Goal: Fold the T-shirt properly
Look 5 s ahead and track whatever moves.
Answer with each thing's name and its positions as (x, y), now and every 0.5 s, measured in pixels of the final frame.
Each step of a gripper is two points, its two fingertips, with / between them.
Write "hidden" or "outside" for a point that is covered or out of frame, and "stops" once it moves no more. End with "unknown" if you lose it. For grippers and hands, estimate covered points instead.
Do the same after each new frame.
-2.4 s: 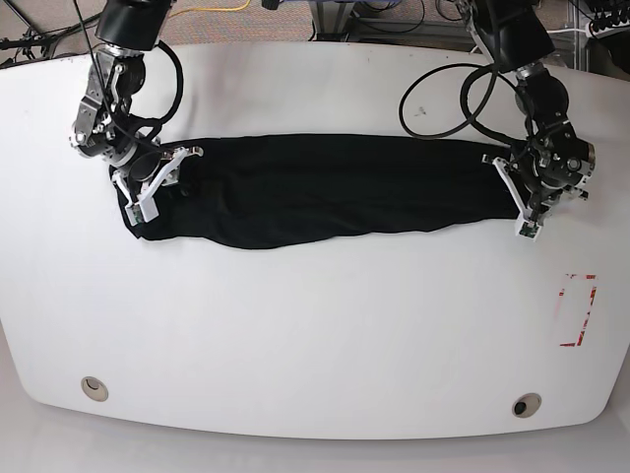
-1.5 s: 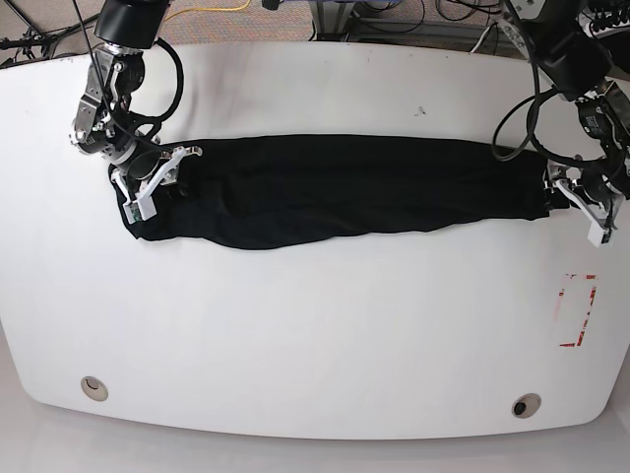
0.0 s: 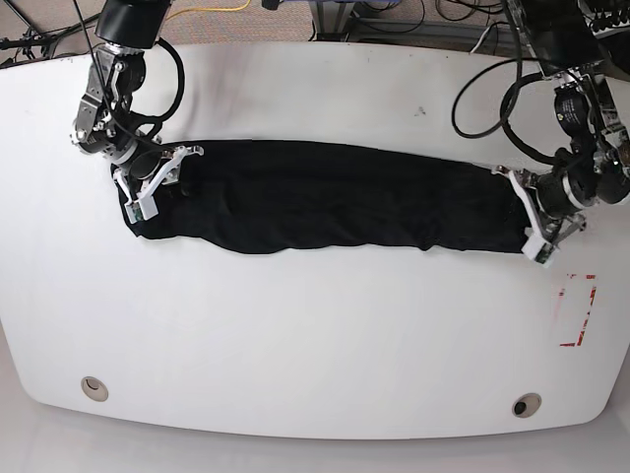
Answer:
black T-shirt: (319, 197) (278, 197) (272, 197) (265, 198) (262, 198) (263, 198) (266, 198) stops
robot's left gripper: (503, 226)/(499, 224) (382, 233)/(378, 229) (331, 238)/(328, 234) (313, 233)/(310, 229) (301, 246)/(279, 214) (316, 293)/(289, 262) (382, 241)/(375, 234) (371, 218)/(364, 213) (379, 219)/(372, 214) (390, 219)/(383, 214) (390, 219)/(384, 214)
robot's right gripper: (195, 194)/(185, 196) (195, 194)/(185, 196) (195, 194)/(185, 196) (196, 194)/(186, 196) (195, 196)/(185, 198) (195, 196)/(185, 198) (190, 207)/(180, 210) (180, 227)/(165, 232) (120, 219)/(84, 207) (110, 203)/(91, 185) (142, 210)/(123, 194)

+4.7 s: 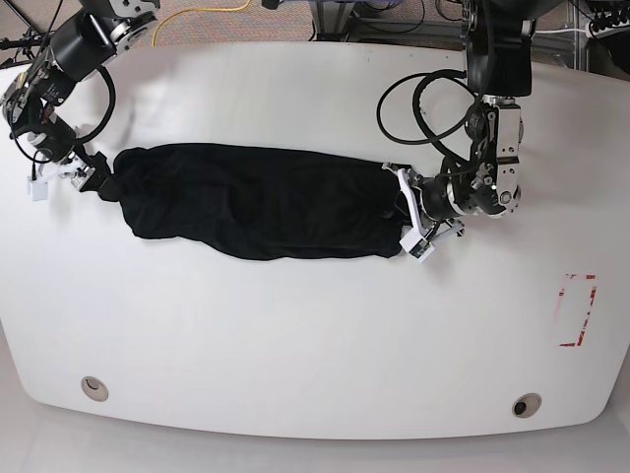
black T-shirt: (266, 202) (268, 203) (269, 203) (263, 204) (258, 204) (260, 205) (257, 205) (272, 210) (282, 214) stops
robot's left gripper: (390, 219)/(384, 214) (390, 219)/(384, 214) (386, 217)/(380, 212) (348, 209)/(342, 203) (309, 192)/(303, 186) (307, 192)/(302, 186) (309, 195)/(303, 189) (349, 224)/(327, 213) (344, 219)/(323, 208) (340, 214)/(319, 194) (407, 224)/(383, 201)
robot's right gripper: (113, 201)/(95, 182) (165, 210)/(146, 196) (173, 203)/(170, 202) (154, 220)/(148, 220) (219, 225)/(212, 228) (279, 197)/(266, 207) (297, 181)/(258, 210) (283, 197)/(242, 221) (302, 193)/(262, 220) (314, 214)/(273, 236) (355, 224)/(316, 247)

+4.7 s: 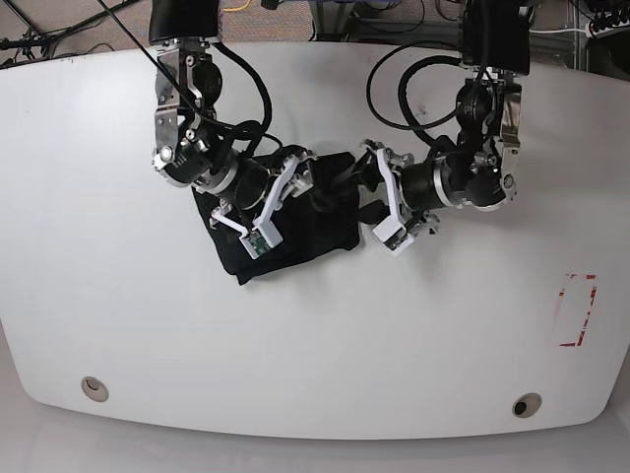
black T-shirt: (281, 212) (283, 212) (283, 212) (283, 212) (283, 212) (269, 211) (260, 210) (260, 209) (260, 208) (260, 208) (254, 207)
robot's left gripper: (354, 221)/(333, 198) (443, 224)/(418, 202) (473, 222)/(448, 203) (447, 256)/(427, 245) (389, 247)/(355, 230) (362, 243)/(331, 228) (330, 239)/(321, 234) (346, 248)/(337, 244) (395, 293)/(386, 289) (337, 234)/(329, 224) (302, 176)/(295, 166)
robot's right gripper: (325, 213)/(286, 235) (372, 241)/(335, 264) (367, 253)/(329, 280) (311, 194)/(297, 204) (322, 153)/(277, 186) (316, 160)/(271, 191) (309, 178)/(299, 185) (308, 180)/(302, 184) (326, 190)/(317, 196) (250, 260)/(235, 268) (243, 260)/(231, 266)

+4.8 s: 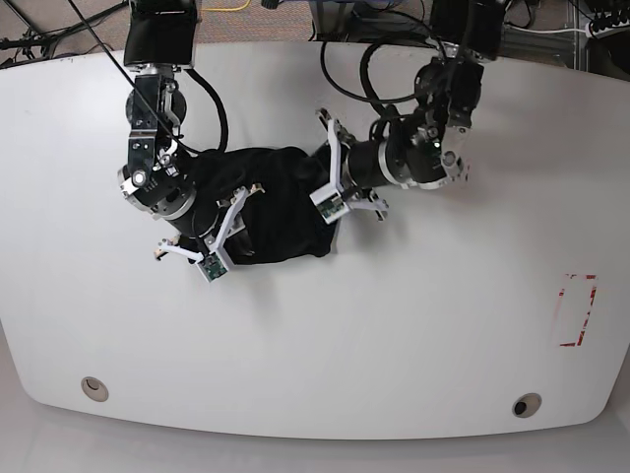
black T-shirt: (260, 208) (246, 206) (242, 207) (242, 206) (250, 205) (275, 200) (286, 197) (293, 196) (304, 195) (310, 197) (311, 198)
robot's left gripper: (306, 192)/(299, 182) (302, 170)/(295, 160) (302, 171)/(295, 162) (294, 181)/(287, 172) (308, 232)/(301, 224) (323, 272)/(316, 265) (341, 309)/(333, 302) (358, 254)/(349, 245) (370, 197)/(361, 188) (384, 228)/(374, 217) (391, 196)/(377, 183)
robot's right gripper: (250, 257)/(236, 265) (218, 256)/(207, 262) (178, 259)/(167, 264) (199, 244)/(189, 248) (204, 212)/(194, 216) (241, 182)/(230, 186) (241, 193)/(229, 198) (222, 189)/(211, 194) (259, 154)/(249, 159) (258, 173)/(232, 187) (277, 227)/(243, 247)

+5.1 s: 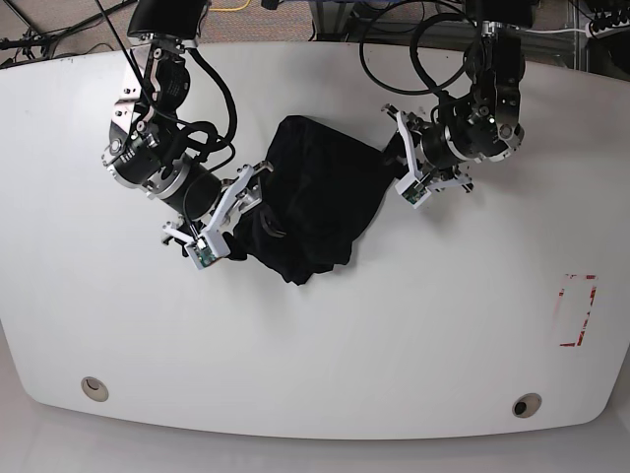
black T-shirt: (311, 198) (303, 200) (294, 201) (285, 203) (281, 207) (276, 210) stops
robot's left gripper: (394, 184)/(379, 170) (354, 172)/(339, 158) (352, 176)/(337, 162) (310, 171)/(296, 158) (301, 166)/(287, 154) (295, 169)/(281, 158) stops
robot's right gripper: (279, 236)/(245, 255) (322, 225)/(292, 247) (306, 233)/(280, 251) (293, 243)/(280, 253) (290, 246)/(283, 251) (285, 267)/(282, 269) (287, 291)/(269, 305) (286, 289)/(252, 320) (309, 224)/(283, 261) (298, 224)/(284, 244) (301, 214)/(287, 232)

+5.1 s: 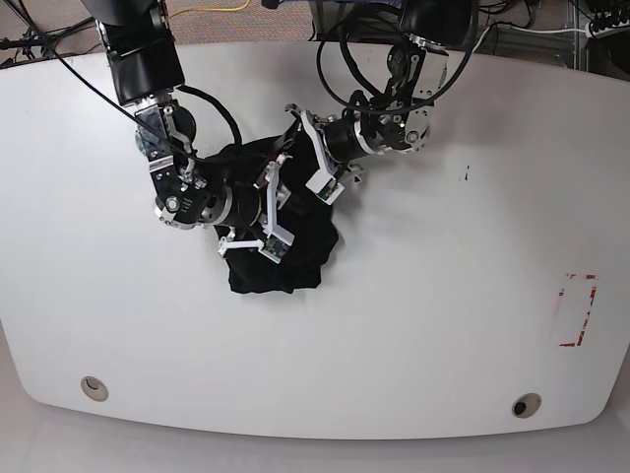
robot's left gripper: (293, 170)/(280, 160) (287, 168)/(274, 157) (285, 167)/(272, 156) (289, 168)/(276, 156) (291, 173)/(278, 161) (293, 178)/(280, 165) (331, 242)/(302, 222) (342, 268)/(311, 251) (320, 265)/(286, 238) (343, 272)/(311, 245) (330, 280)/(326, 277)
robot's right gripper: (305, 215)/(292, 233) (300, 284)/(283, 297) (293, 313)/(276, 325) (257, 272)/(240, 287) (222, 209)/(205, 221) (229, 198)/(216, 204) (229, 198)/(217, 203) (237, 194)/(225, 200) (251, 191)/(239, 198) stops

